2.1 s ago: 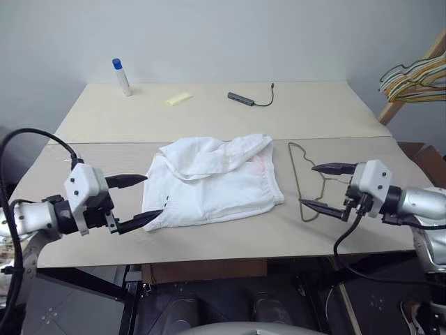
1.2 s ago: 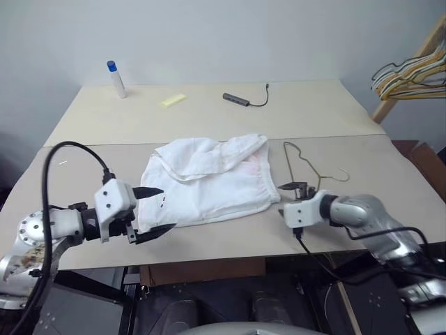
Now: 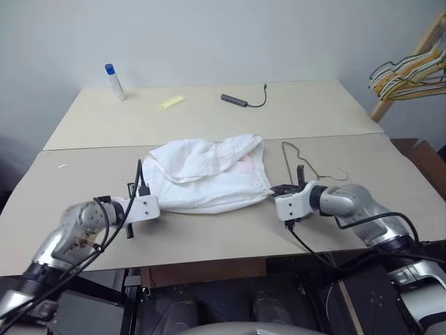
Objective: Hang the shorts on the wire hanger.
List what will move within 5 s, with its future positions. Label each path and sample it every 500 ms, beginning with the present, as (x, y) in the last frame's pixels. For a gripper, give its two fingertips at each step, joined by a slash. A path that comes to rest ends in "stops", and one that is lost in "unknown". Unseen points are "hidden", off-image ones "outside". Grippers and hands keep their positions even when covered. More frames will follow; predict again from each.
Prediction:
white shorts: (207, 176) (203, 46) (207, 86) (197, 180) (195, 206) (197, 205) (197, 206) (187, 212) (180, 217) (180, 215) (187, 211)
olive green wire hanger: (306, 180) (310, 179) (301, 178) (290, 175) (298, 179) (303, 177) (303, 166) (275, 125) (263, 121) (260, 121) (251, 129)
left gripper: (157, 204)/(159, 208) (132, 6)/(135, 8) (157, 72)/(159, 75) (155, 242)/(156, 246) (139, 216)/(132, 253) (192, 172)/(195, 204) (212, 150)/(216, 179) (226, 117)/(233, 139) (225, 151)/(229, 164) (222, 155)/(224, 159) (215, 158)/(216, 161)
right gripper: (270, 188)/(271, 193) (259, 6)/(261, 8) (274, 80)/(275, 84) (267, 182)/(268, 186) (297, 188)/(293, 221) (309, 197)/(302, 209) (318, 185)/(316, 191) (316, 135)/(316, 138) (307, 123)/(306, 126) (303, 126)/(301, 130) (289, 142)/(288, 146)

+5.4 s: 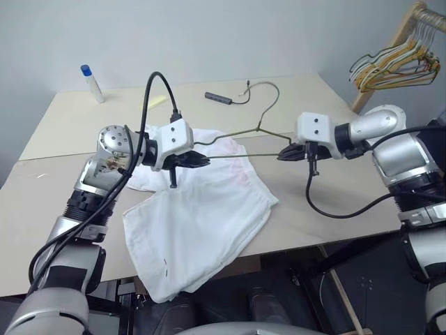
white shorts: (192, 207) (192, 207) (194, 206) (201, 203) (204, 201) (208, 198) (195, 204) (188, 207) (185, 209) stops
olive green wire hanger: (244, 136) (289, 148) (293, 163) (280, 165) (266, 159) (261, 141) (242, 133) (232, 138) (226, 147) (225, 152) (226, 152)
left gripper: (210, 160)/(210, 163) (176, 137)/(183, 162) (183, 143)/(191, 175) (184, 147)/(193, 180) (182, 151)/(191, 184) (183, 126)/(194, 160) (204, 119)/(205, 153) (205, 130)/(203, 154) (198, 142)/(198, 152) (196, 149)/(198, 151) (198, 149)/(200, 152)
right gripper: (279, 155)/(277, 158) (310, 179)/(309, 182) (305, 196)/(304, 199) (295, 197)/(293, 199) (284, 191)/(282, 194) (291, 169)/(290, 171) (281, 156)/(280, 159) (275, 165)/(269, 170) (271, 182)/(259, 191) (266, 179)/(248, 191) (286, 131)/(264, 156)

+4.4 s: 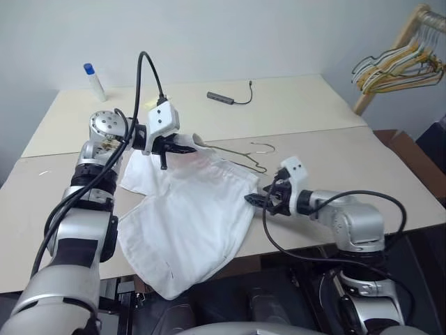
white shorts: (185, 209) (184, 210) (183, 211) (182, 210) (181, 210) (181, 211) (180, 212) (177, 215) stops
olive green wire hanger: (224, 151) (225, 152) (224, 152) (219, 153) (226, 149) (229, 143) (229, 142) (229, 144) (224, 145) (218, 143) (214, 141)
left gripper: (196, 149)/(197, 151) (198, 149)/(199, 152) (196, 149)/(197, 152) (191, 149)/(192, 152) (190, 152)/(192, 155) (195, 154)/(197, 158) (197, 132)/(198, 152) (200, 135)/(201, 158) (200, 143)/(201, 162) (199, 151)/(201, 157) (197, 153)/(199, 155)
right gripper: (262, 188)/(245, 198) (282, 141)/(261, 163) (284, 142)/(264, 166) (255, 151)/(242, 166) (246, 153)/(243, 158) (247, 150)/(246, 153) (249, 149)/(247, 152) (248, 151)/(247, 154) (245, 151)/(243, 155) (242, 149)/(240, 156) (242, 137)/(237, 167)

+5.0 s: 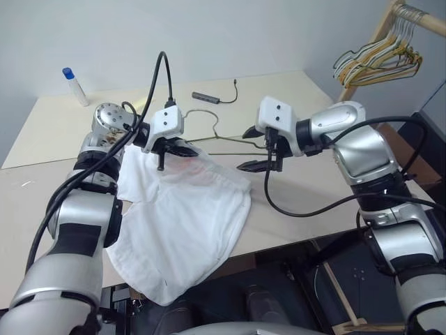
white shorts: (176, 216) (177, 212) (178, 211) (184, 212) (200, 211) (206, 209) (208, 208) (210, 207) (213, 208) stops
olive green wire hanger: (214, 141) (208, 131) (207, 131) (201, 138) (198, 147) (198, 150) (199, 153) (198, 156) (197, 160) (195, 163) (195, 163)
left gripper: (197, 153)/(199, 155) (189, 147)/(190, 150) (188, 148)/(190, 150) (183, 154)/(185, 157) (180, 162)/(182, 164) (181, 163)/(183, 166) (181, 166)/(183, 168) (180, 170)/(182, 172) (178, 173)/(180, 175) stops
right gripper: (242, 137)/(237, 167) (312, 136)/(294, 159) (244, 178)/(239, 184) (242, 179)/(240, 181) (261, 167)/(259, 169) (266, 164)/(264, 167) (268, 164)/(266, 166) (270, 161)/(268, 163) (272, 163)/(270, 165) (275, 174)/(273, 177) (271, 170)/(269, 173)

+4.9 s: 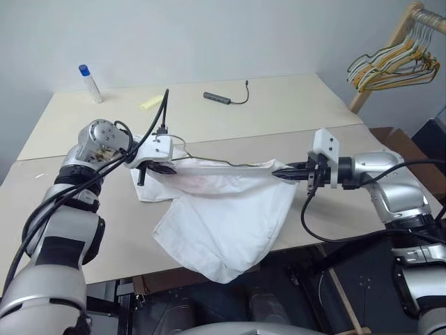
white shorts: (217, 209) (213, 208) (210, 206) (212, 202) (213, 202) (213, 202) (290, 187) (373, 172) (404, 174) (409, 180) (412, 182)
olive green wire hanger: (194, 163) (198, 166) (198, 163) (203, 156) (219, 147) (239, 138) (355, 138) hidden hidden hidden hidden
left gripper: (175, 171)/(176, 173) (177, 174)/(178, 176) (177, 172)/(178, 174) (182, 164)/(184, 166) (181, 143)/(185, 155) (174, 113)/(182, 143) (184, 51)/(206, 81) (210, 38)/(232, 65) (217, 34)/(238, 60) (219, 35)/(241, 63) (221, 39)/(243, 68)
right gripper: (273, 171)/(272, 174) (261, 164)/(259, 170) (257, 149)/(251, 167) (249, 149)/(244, 165) (249, 161)/(247, 169) (259, 171)/(257, 174) (341, 174)/(339, 177) outside outside outside outside

